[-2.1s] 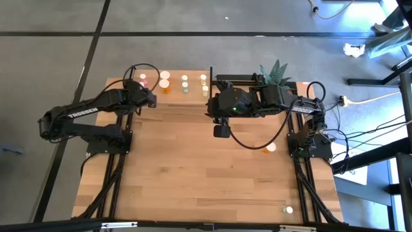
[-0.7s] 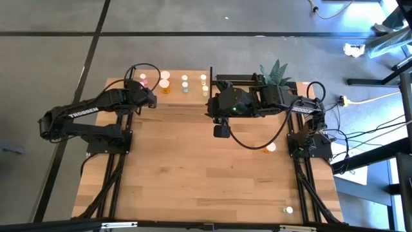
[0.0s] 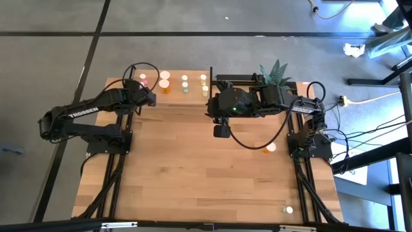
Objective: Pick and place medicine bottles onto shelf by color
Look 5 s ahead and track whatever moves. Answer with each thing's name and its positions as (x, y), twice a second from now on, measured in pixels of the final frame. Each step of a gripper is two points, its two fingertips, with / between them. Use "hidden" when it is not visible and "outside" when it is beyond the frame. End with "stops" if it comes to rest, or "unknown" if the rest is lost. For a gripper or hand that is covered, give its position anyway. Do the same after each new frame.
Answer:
robot's left gripper: (137, 94)/(143, 94) (137, 92)/(143, 92) (134, 89)/(140, 90) (159, 100)/(162, 105) (170, 116)/(171, 123) (171, 117)/(172, 123) (170, 113)/(172, 119) (169, 110)/(171, 116) (169, 107)/(171, 112) stops
robot's right gripper: (206, 114)/(207, 105) (206, 114)/(207, 105) (207, 114)/(208, 105) (235, 120)/(236, 111) (246, 127)/(247, 119) (242, 120)/(245, 113) (219, 112)/(220, 105) (205, 105)/(205, 99) (206, 102)/(207, 95) stops

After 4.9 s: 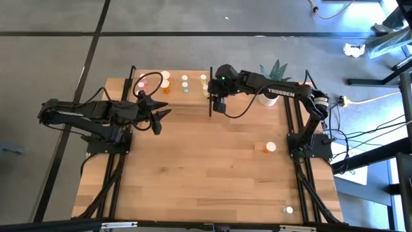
robot's right gripper: (207, 99)/(208, 92) (206, 99)/(206, 92) (209, 97)/(210, 91) (219, 85)/(221, 79) (228, 88)/(231, 85) (231, 91)/(235, 88) (233, 92)/(237, 88) (231, 94)/(236, 89) (232, 93)/(237, 87) (231, 95)/(236, 89) (233, 92)/(235, 89)

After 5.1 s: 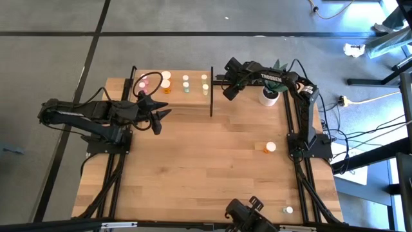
robot's right gripper: (233, 92)/(235, 89) (234, 98)/(236, 95) (231, 104)/(233, 100) (229, 104)/(232, 100) (226, 95)/(229, 91) (212, 97)/(213, 92) (208, 97)/(209, 92) stops

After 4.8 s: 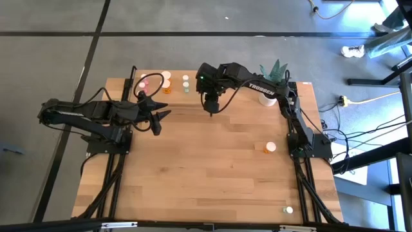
robot's left gripper: (168, 105)/(171, 111) (168, 105)/(171, 111) (168, 105)/(171, 111) (168, 105)/(171, 111) (168, 105)/(171, 111) (168, 105)/(171, 111) (168, 105)/(171, 111) (168, 106)/(171, 111) (169, 111)/(171, 117) (186, 122)/(188, 128) (205, 127)/(207, 134)
robot's right gripper: (207, 98)/(208, 93) (207, 98)/(208, 93) (207, 98)/(208, 91) (207, 98)/(208, 90) (208, 95)/(210, 88) (211, 95)/(213, 88) (214, 94)/(216, 87) (234, 91)/(237, 84) (245, 111)/(248, 103) (263, 126)/(265, 118) (274, 139)/(274, 131)

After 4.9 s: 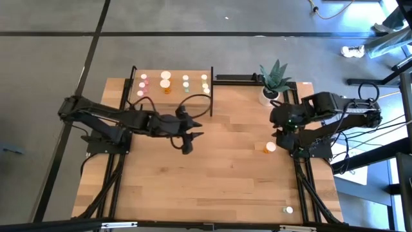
robot's left gripper: (202, 126)/(203, 133) (210, 129)/(212, 135) (211, 132)/(212, 138) stops
robot's right gripper: (272, 135)/(273, 128) (275, 145)/(276, 138) (271, 147)/(272, 140) (269, 148)/(270, 140) (269, 148)/(270, 140) (270, 150)/(271, 142) (269, 150)/(269, 139) (268, 152)/(271, 139) (269, 152)/(273, 140) (268, 153)/(271, 141) (267, 152)/(269, 143)

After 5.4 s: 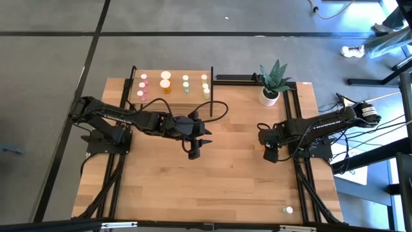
orange pill bottle with white cap: (270, 148) (259, 147) (237, 146) (223, 147) (217, 148) stops
robot's left gripper: (211, 134)/(212, 141) (211, 134)/(212, 141) (211, 134)/(212, 141) (202, 139)/(202, 146) (188, 146)/(187, 153) stops
robot's right gripper: (267, 151)/(269, 143) (259, 150)/(261, 142) (237, 151)/(236, 142) (223, 150)/(221, 142) (218, 154)/(216, 146) (219, 152)/(216, 143) (219, 155)/(216, 147) (218, 156)/(216, 147) (219, 156)/(217, 146) (217, 152)/(214, 142) (224, 142)/(222, 130)

